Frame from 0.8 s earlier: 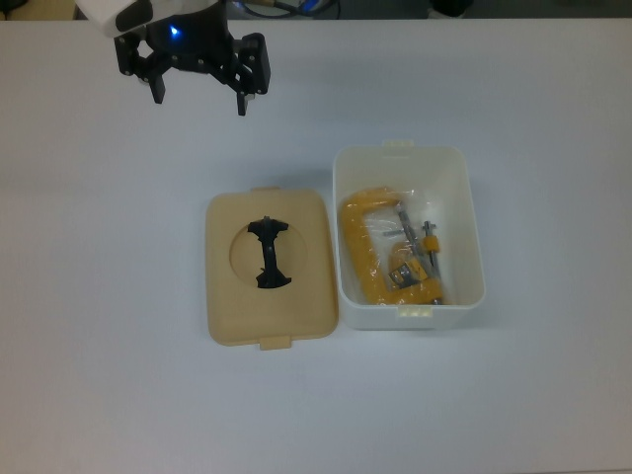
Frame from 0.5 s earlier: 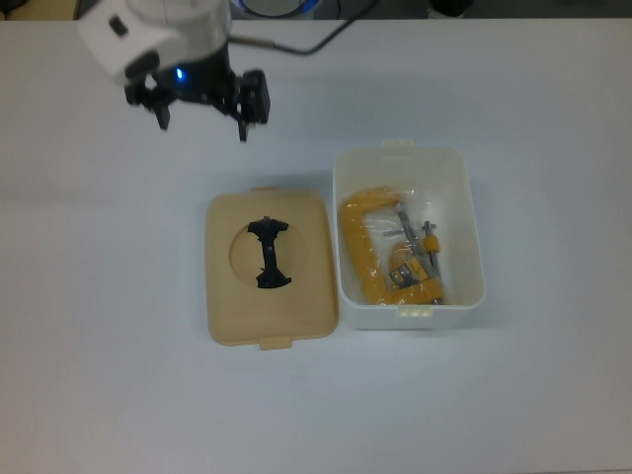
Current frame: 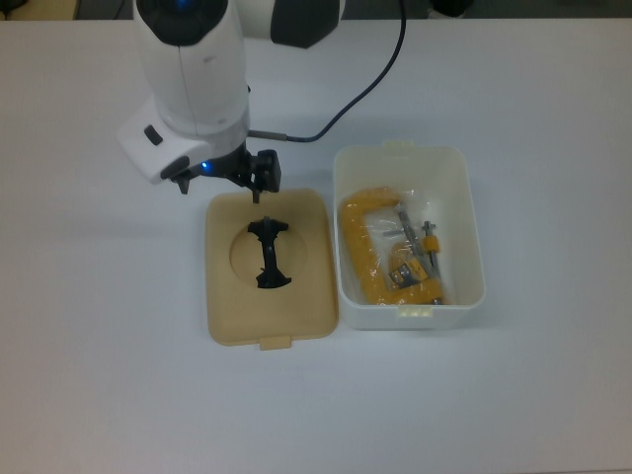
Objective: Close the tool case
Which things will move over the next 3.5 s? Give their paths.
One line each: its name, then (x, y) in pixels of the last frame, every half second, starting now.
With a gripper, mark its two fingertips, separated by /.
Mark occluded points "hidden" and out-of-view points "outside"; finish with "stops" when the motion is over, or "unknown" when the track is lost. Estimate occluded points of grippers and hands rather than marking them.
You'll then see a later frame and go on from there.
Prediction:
tan lid with black handle: (271, 266) (271, 266) (271, 266) (271, 266) (265, 266) (236, 242) (212, 217) (231, 215)
gripper: (187, 187)/(252, 196) (207, 221)/(270, 227) (233, 239)/(294, 241) (246, 242)/(290, 244) (262, 245)/(272, 245) (234, 233)/(241, 234) (198, 183)/(206, 185) (238, 185)/(246, 186)

